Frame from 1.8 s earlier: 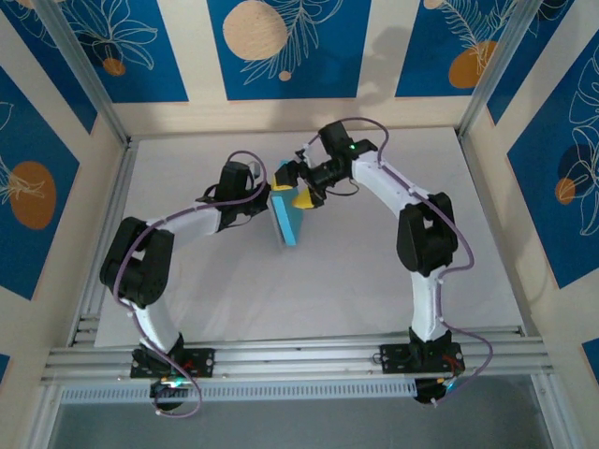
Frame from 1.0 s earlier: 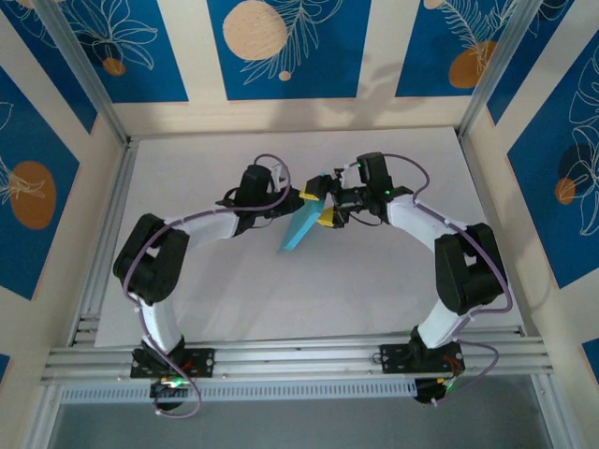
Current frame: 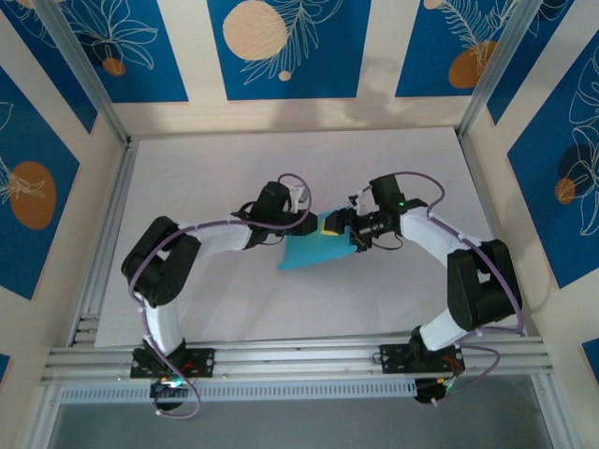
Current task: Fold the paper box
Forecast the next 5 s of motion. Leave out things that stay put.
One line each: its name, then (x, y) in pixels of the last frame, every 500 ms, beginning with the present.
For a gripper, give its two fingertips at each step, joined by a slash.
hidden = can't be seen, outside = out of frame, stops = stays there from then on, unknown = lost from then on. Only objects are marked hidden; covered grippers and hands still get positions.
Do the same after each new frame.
blue paper box: (317, 239) (316, 238) (316, 231) (316, 221) (314, 213) (308, 223) (299, 255) (298, 269) stops
robot's left gripper: (319, 225)/(320, 225) (310, 225)/(317, 226) (300, 212)/(313, 240) (312, 222)/(315, 250) (316, 215)/(317, 225) (310, 224)/(310, 232) (301, 253)/(300, 262) (302, 269)/(300, 277) (305, 267)/(303, 275) (305, 266)/(303, 276) (307, 262)/(305, 274)
robot's right gripper: (321, 232)/(335, 243) (329, 237)/(335, 243) (331, 230)/(335, 237) (329, 220)/(332, 228) (330, 215)/(332, 223) (331, 213)/(337, 234) (351, 220)/(363, 231) (347, 243)/(353, 240) (336, 265)/(347, 259) (336, 270)/(346, 265) (342, 267)/(343, 266)

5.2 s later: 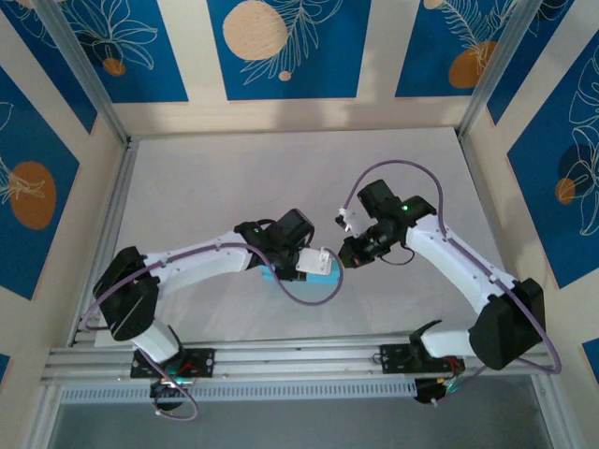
robot's left gripper: (307, 260)/(305, 273) (307, 257)/(306, 270) (307, 256)/(307, 268) (309, 250)/(310, 267) (289, 228)/(295, 246) (264, 244)/(269, 259) (264, 253)/(266, 258) (265, 256)/(265, 256) (261, 247)/(268, 256) (254, 235)/(262, 251) (256, 247)/(262, 260)
robot's right gripper: (342, 264)/(343, 263) (342, 257)/(343, 257) (342, 254)/(342, 254) (343, 253)/(344, 253) stops

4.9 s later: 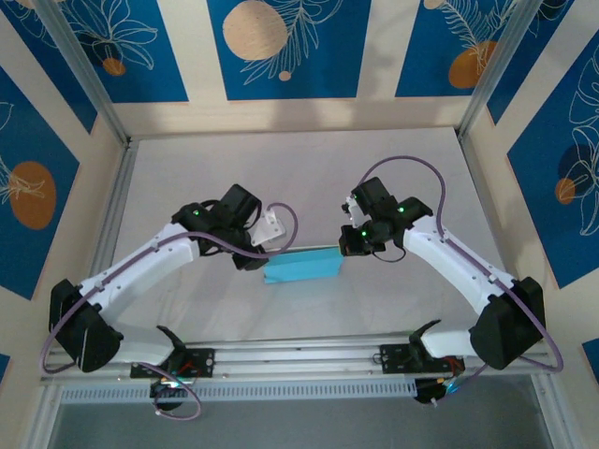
robot's left gripper: (256, 245)/(263, 258) (261, 253)/(261, 253) (264, 248)/(264, 248) (265, 247)/(265, 247) (266, 246)/(266, 246) (267, 248)/(267, 248) (261, 251)/(269, 252) (259, 246)/(268, 247) (261, 241)/(270, 240) (265, 245)/(268, 245) (257, 254)/(264, 254)

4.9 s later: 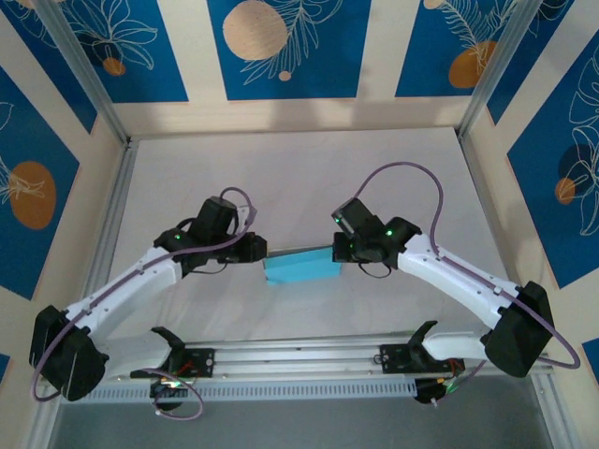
robot's left gripper: (262, 251)/(267, 251) (248, 257)/(263, 263) (263, 242)/(272, 272) (279, 245)/(282, 274) (282, 256)/(283, 269) (282, 259)/(282, 265) (284, 259)/(285, 263) (285, 259)/(285, 263) (283, 256)/(285, 269) (277, 247)/(282, 257) (264, 249)/(274, 254)
robot's right gripper: (342, 250)/(343, 250) (342, 250)/(343, 250) (342, 249)/(343, 249) (342, 249)/(343, 249) (342, 249)/(343, 249) (342, 250)/(343, 250) (336, 259)/(351, 260) (343, 248)/(350, 251) stops

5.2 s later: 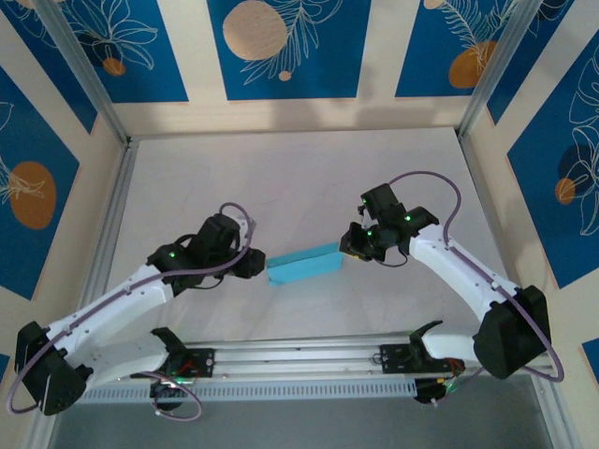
robot's left gripper: (252, 258)/(263, 260) (258, 265)/(267, 264) (259, 266)/(269, 265) (261, 266)/(267, 266) (260, 264)/(267, 263) (261, 263)/(267, 263) (262, 258)/(267, 258) (262, 264)/(267, 265) (245, 290)/(251, 290) (260, 262)/(276, 264) (266, 259)/(278, 259)
robot's right gripper: (343, 251)/(348, 252) (343, 251)/(348, 253) (343, 251)/(348, 253) (342, 250)/(347, 252) (349, 246)/(356, 249) (341, 247)/(349, 249) (342, 246)/(347, 248) (342, 269)/(348, 270) (348, 292)/(354, 293) (341, 270)/(352, 275) (333, 260)/(341, 265)

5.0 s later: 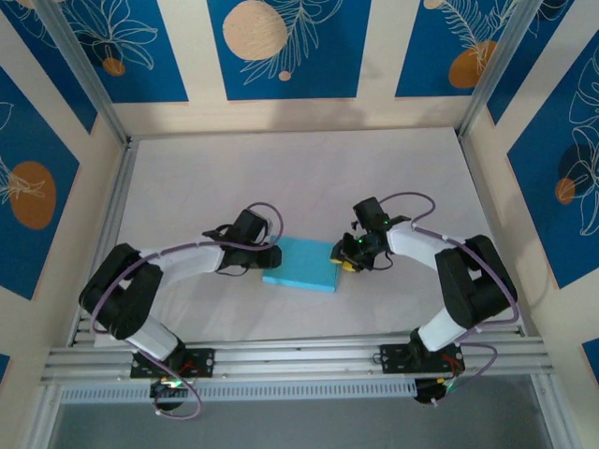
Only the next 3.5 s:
robot's left gripper: (267, 259)/(278, 259) (262, 270)/(273, 270) (253, 258)/(278, 259) (199, 200)/(235, 205) (166, 214)/(199, 213) (178, 213)/(210, 215) stops
robot's right gripper: (333, 261)/(342, 266) (328, 253)/(335, 256) (331, 246)/(349, 252) (349, 183)/(382, 185) (391, 218)/(421, 223) (376, 206)/(406, 204) stops

